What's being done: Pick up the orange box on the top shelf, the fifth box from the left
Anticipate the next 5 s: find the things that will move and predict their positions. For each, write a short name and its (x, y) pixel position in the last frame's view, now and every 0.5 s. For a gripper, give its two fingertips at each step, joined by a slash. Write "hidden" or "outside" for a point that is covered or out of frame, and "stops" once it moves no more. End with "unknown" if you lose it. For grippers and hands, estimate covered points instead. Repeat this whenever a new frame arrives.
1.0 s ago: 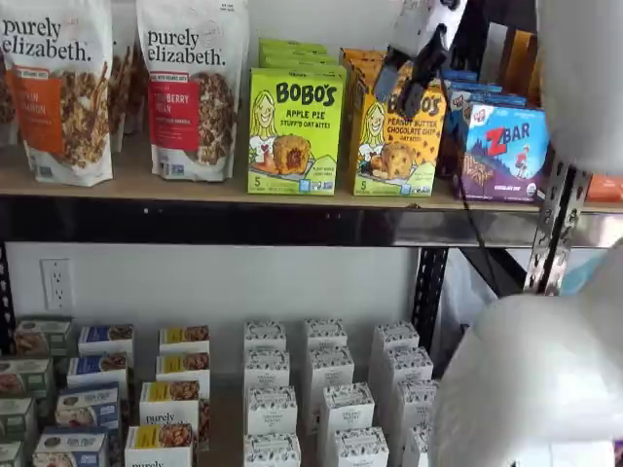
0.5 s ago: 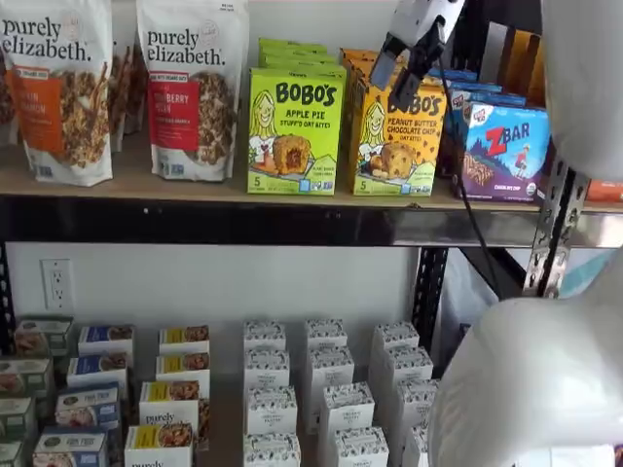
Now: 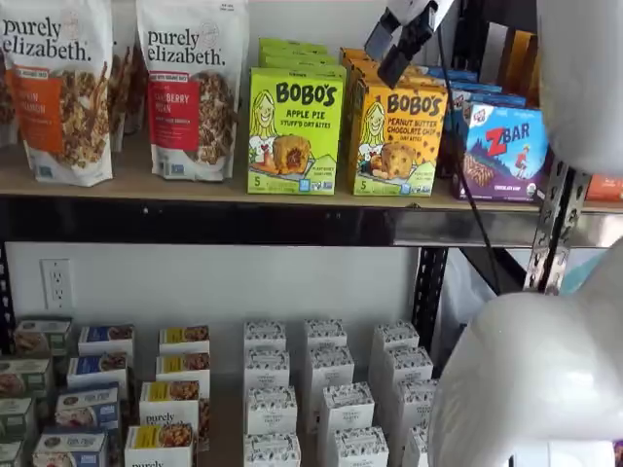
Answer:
robot gripper: (372, 54)/(386, 83) (375, 53)/(391, 80) (379, 63)/(394, 91) (383, 73)/(398, 103) (388, 80)/(403, 114) (383, 80)/(397, 117) (381, 83)/(394, 122) (381, 86)/(393, 125) (381, 88)/(391, 125) (380, 89)/(388, 124) (377, 90)/(384, 123)

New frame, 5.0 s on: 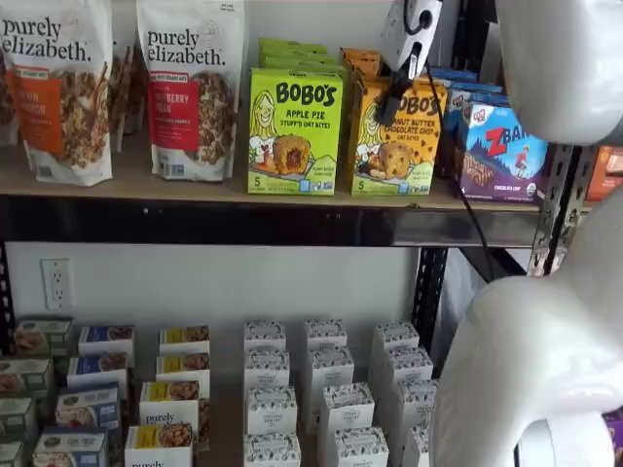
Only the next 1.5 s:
orange Bobo's peanut butter chocolate chip box: (396, 136) (407, 133) (418, 129) (422, 137)
robot gripper: (377, 90)/(384, 123) (387, 85)/(395, 117) (398, 80)/(406, 111) (405, 87)/(412, 119)

